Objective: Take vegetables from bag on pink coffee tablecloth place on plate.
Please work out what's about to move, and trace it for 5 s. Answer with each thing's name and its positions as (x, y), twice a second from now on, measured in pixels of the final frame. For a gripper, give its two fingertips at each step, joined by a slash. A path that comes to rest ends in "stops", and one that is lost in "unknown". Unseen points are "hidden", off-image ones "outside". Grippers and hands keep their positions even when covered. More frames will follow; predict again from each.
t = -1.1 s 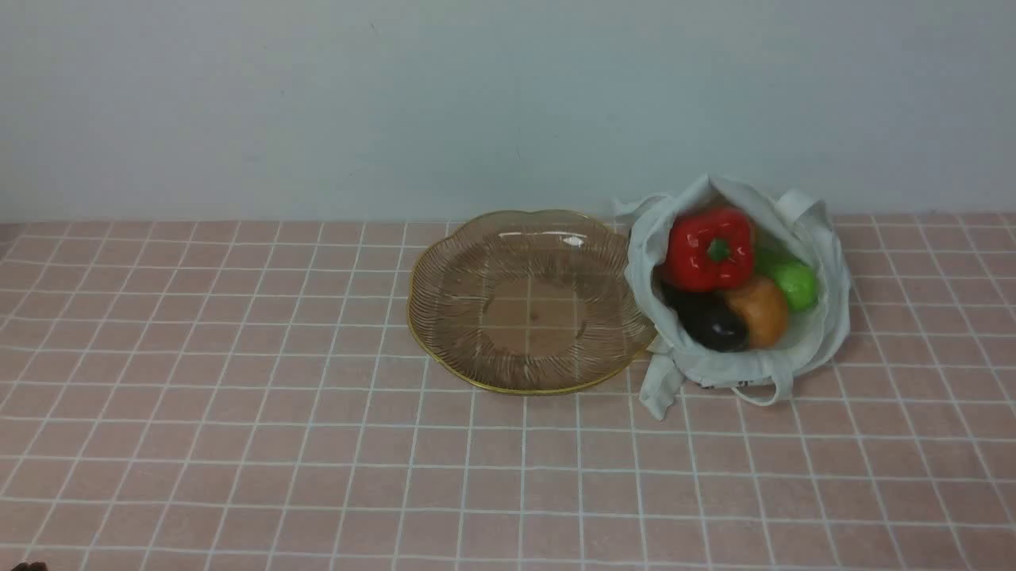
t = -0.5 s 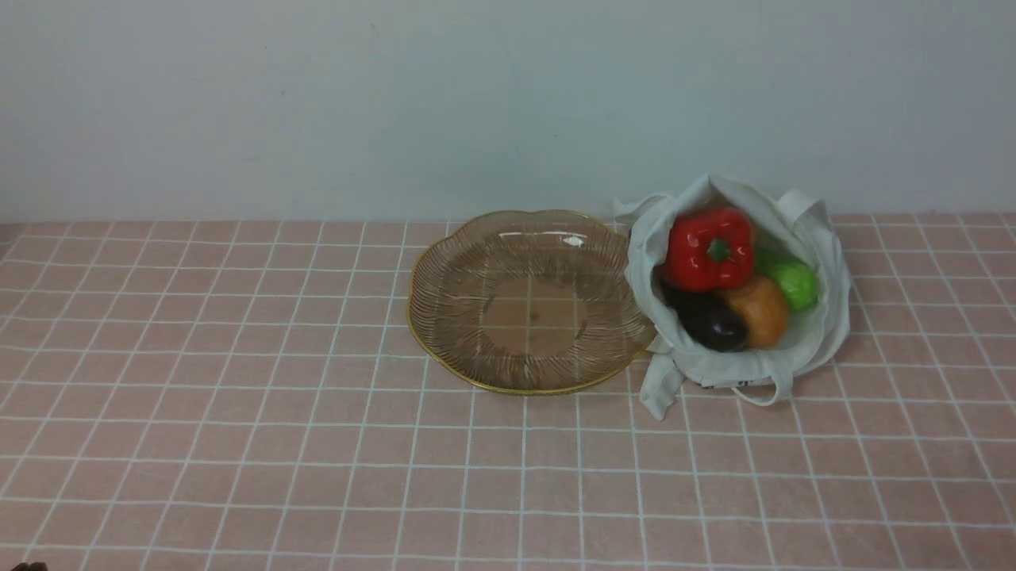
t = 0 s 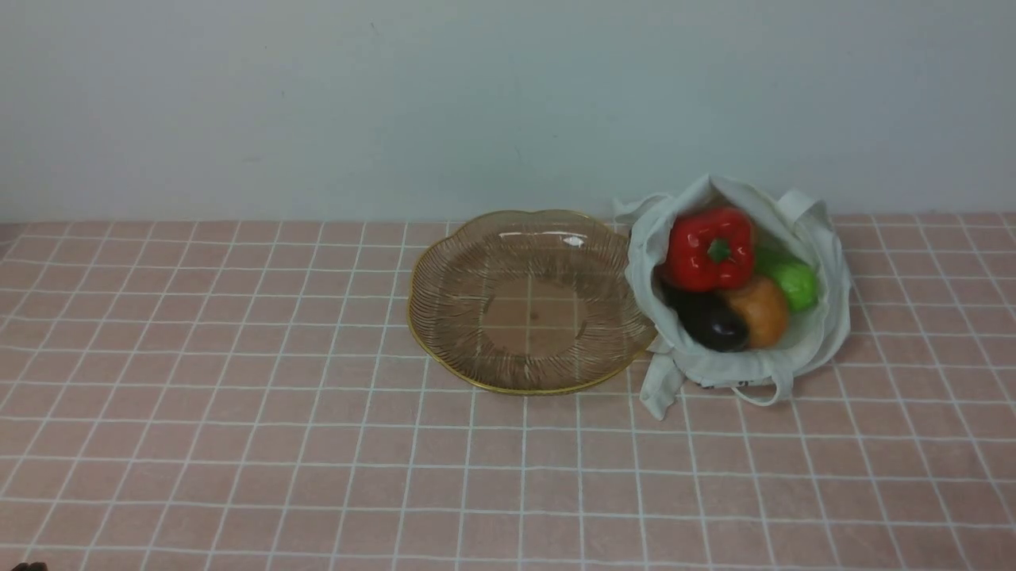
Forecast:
red bell pepper: (710, 249) (710, 249) (710, 249) (710, 249) (709, 249) (707, 248) (704, 239) (713, 228) (722, 172) (575, 250) (570, 282)
robot's right gripper: outside outside outside (810, 363)/(836, 363) (723, 238)/(778, 233) (689, 242)/(762, 238) (703, 257)/(737, 255) (732, 245)/(735, 245) (791, 162)/(795, 161) (559, 241)/(564, 240) (531, 262)/(588, 240)

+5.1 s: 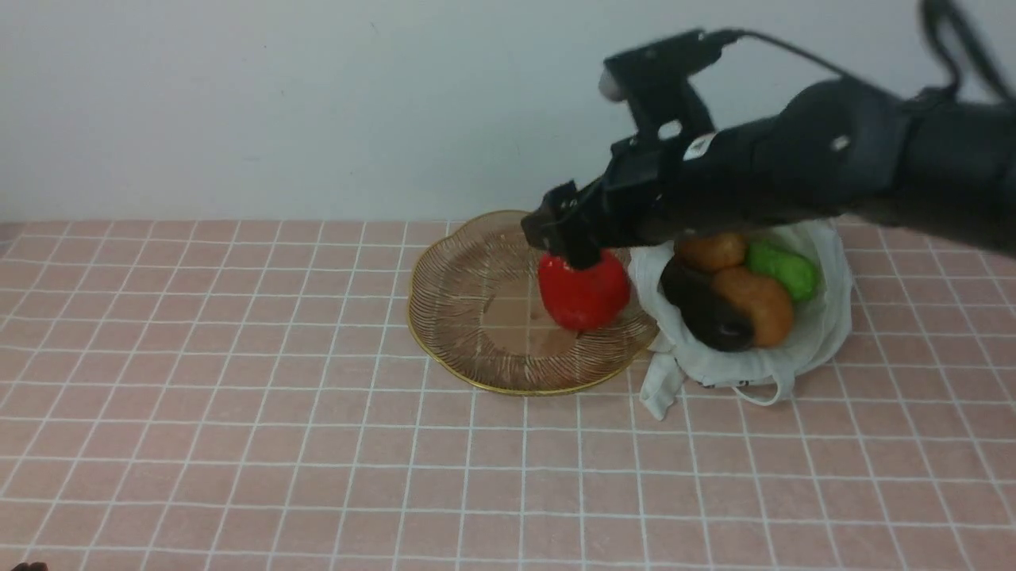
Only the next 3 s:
robot's right gripper: (532, 233)/(590, 206) outside outside outside outside outside outside

